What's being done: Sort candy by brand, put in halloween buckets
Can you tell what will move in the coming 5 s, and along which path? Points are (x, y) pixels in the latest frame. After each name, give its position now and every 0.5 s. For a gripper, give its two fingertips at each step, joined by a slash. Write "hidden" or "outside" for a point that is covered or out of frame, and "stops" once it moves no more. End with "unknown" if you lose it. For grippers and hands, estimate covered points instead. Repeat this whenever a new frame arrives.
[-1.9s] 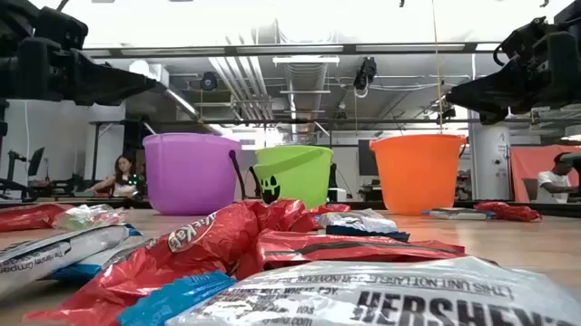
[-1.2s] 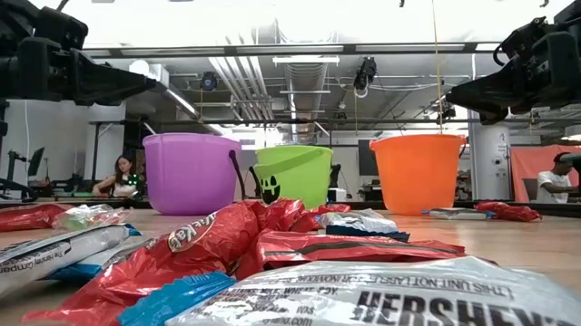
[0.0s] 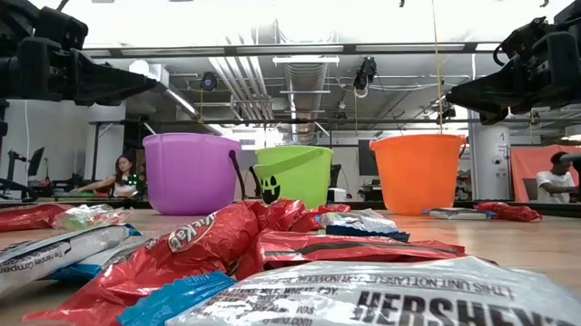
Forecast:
red KitKat bar: (325, 215) (325, 215) (325, 215) (325, 215) (325, 215) (325, 215) (325, 215) (325, 215) (328, 204) (334, 134) hidden
robot's left gripper: (154, 84)/(144, 81) (154, 84)/(144, 81) (155, 83)/(144, 80) (151, 35)/(143, 10) (128, 88)/(138, 70) (146, 78)/(156, 62) (160, 29)/(159, 6) (154, 25)/(152, 2) (157, 29)/(156, 8) (166, 42)/(164, 24) (180, 45)/(178, 18)
robot's right gripper: (452, 106)/(447, 110) (451, 103)/(447, 107) (451, 11)/(445, 26) (427, 39)/(432, 50) (445, 47)/(452, 53) (402, 67)/(403, 74) (355, 158)/(347, 160) (353, 196)/(335, 196) (350, 224)/(347, 223) (336, 115)/(336, 115) (314, 129)/(316, 129)

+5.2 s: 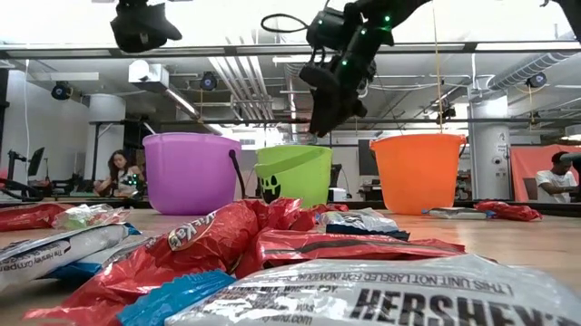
red KitKat bar: (280, 211) (280, 211) (280, 211) (283, 165) (287, 119) (290, 91) hidden hidden hidden hidden hidden
robot's left gripper: (172, 33)/outside (227, 119)/(237, 98) (252, 213)/(265, 212) (255, 220)/(257, 220) (279, 61)/(280, 60) (280, 110)/(281, 109) (281, 109)/(287, 105) outside outside outside outside
robot's right gripper: (313, 133)/(320, 137) (327, 72)/(333, 81) (344, 60)/(348, 70) (346, 61)/(350, 71) (368, 58)/(372, 69) (395, 43)/(404, 61) (432, 29)/(447, 48) (506, 120)/(511, 132) outside outside outside

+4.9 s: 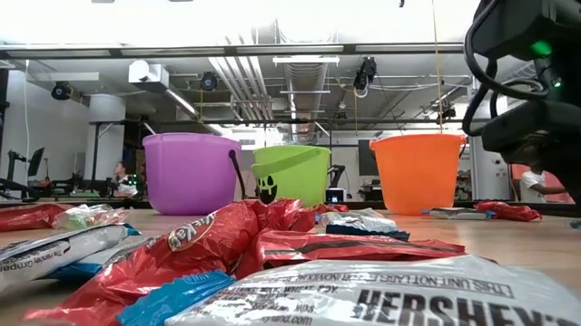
blue and white candy bar: (577, 224) (553, 202) (378, 79) hidden hidden hidden hidden hidden hidden hidden hidden
green hard candy in clear wrapper: (86, 217) (86, 217) (86, 217) (86, 217) (86, 218) (88, 219) (89, 220) (98, 191) (182, 78) hidden hidden
robot's left gripper: outside outside (179, 1)/outside (153, 22)/(159, 6) (62, 46)/(53, 29) (77, 169)/(62, 166) (87, 228)/(71, 230) (99, 178)/(98, 178) (181, 78)/(181, 78) (176, 123)/(178, 121) (192, 83)/(195, 76)
robot's right gripper: outside (532, 190)/(538, 192) (379, 70)/(381, 73) (407, 102)/(416, 103) (406, 97)/(417, 100) (406, 98)/(418, 101) (414, 110)/(426, 113) (417, 114)/(429, 117) (411, 113)/(424, 117) (407, 106)/(420, 112) (409, 40)/(419, 61)

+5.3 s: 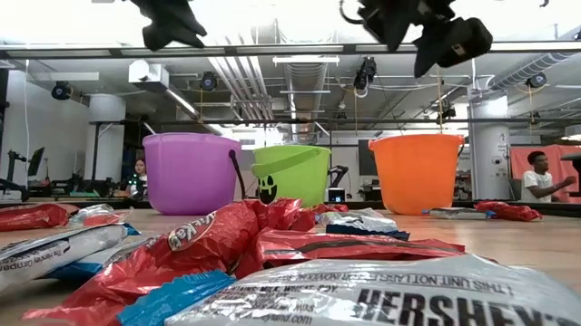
blue and white candy bar: (361, 225) (361, 225) (365, 224) (355, 223) (349, 223) (352, 223) (351, 219) (332, 167) (377, 101) (410, 116) hidden
robot's left gripper: (204, 45)/(206, 36) (201, 49)/(204, 43) (200, 51)/(203, 45) (199, 52)/(202, 46) (197, 52)/(200, 46) (196, 54)/(198, 48) (195, 57)/(197, 52) (194, 58)/(197, 53) (193, 68)/(196, 65) (188, 89)/(192, 86) (188, 105)/(191, 103)
robot's right gripper: (396, 47)/(420, 70) (361, 157)/(401, 182) (348, 209)/(369, 221) (355, 143)/(355, 143) (351, 67)/(351, 67) (341, 190)/(363, 198) (354, 228)/(363, 230) (328, 144)/(328, 144) (358, 90)/(358, 90) (416, 118)/(416, 118) (418, 129)/(420, 130)

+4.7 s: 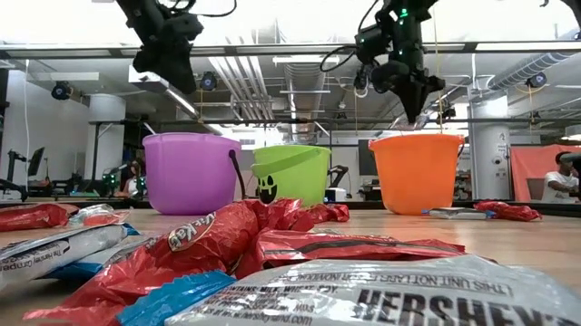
red hard candy in clear wrapper: (103, 218) (103, 218) (103, 218) (105, 211) (107, 205) (119, 186) (172, 120) hidden hidden hidden hidden
robot's left gripper: (189, 95)/(193, 93) (169, 104)/(172, 101) (86, 110)/(83, 97) (109, 193)/(97, 188) (111, 227)/(100, 227) (127, 169)/(127, 169) (193, 74)/(193, 74) (204, 124)/(206, 123) (196, 111)/(202, 105) (142, 92)/(147, 82) (129, 120)/(132, 109)
robot's right gripper: (415, 123)/(415, 123) (412, 131)/(418, 133) (382, 132)/(390, 135) (374, 130)/(382, 134) (373, 130)/(382, 134) (365, 129)/(372, 133) (344, 119)/(351, 121) (350, 121)/(358, 123) (351, 122)/(358, 124) (351, 121)/(357, 126) (358, 67)/(353, 77)

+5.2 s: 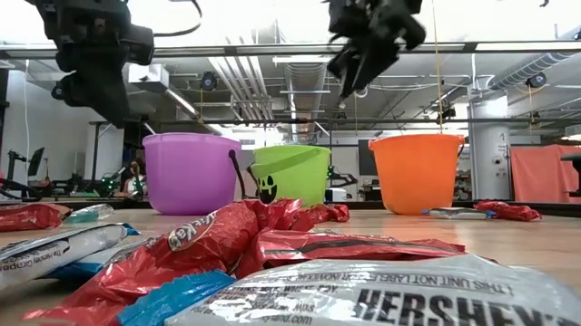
red KitKat bar: (305, 216) (305, 199) (306, 181) (306, 164) hidden hidden hidden hidden hidden hidden hidden
red KitKat bar: (330, 213) (330, 213) (330, 213) (330, 213) (330, 213) (330, 213) (330, 212) (330, 209) (335, 184) (304, 91) hidden
robot's left gripper: (120, 126)/(122, 117) (78, 121)/(78, 109) (49, 116)/(47, 102) (51, 118)/(47, 105) (78, 120)/(78, 109) (86, 116)/(91, 103) (132, 106)/(140, 93) (116, 115)/(122, 105) (103, 117)/(107, 106) (58, 140)/(61, 132) (42, 181)/(44, 179)
robot's right gripper: (354, 92)/(343, 99) (332, 165)/(317, 166) (321, 221)/(311, 218) (318, 162)/(317, 162) (292, 109)/(293, 110) (324, 109)/(330, 116) (340, 125)/(349, 133) (341, 216)/(353, 217) (360, 188)/(361, 188) (305, 97)/(306, 99) (296, 113)/(307, 122)

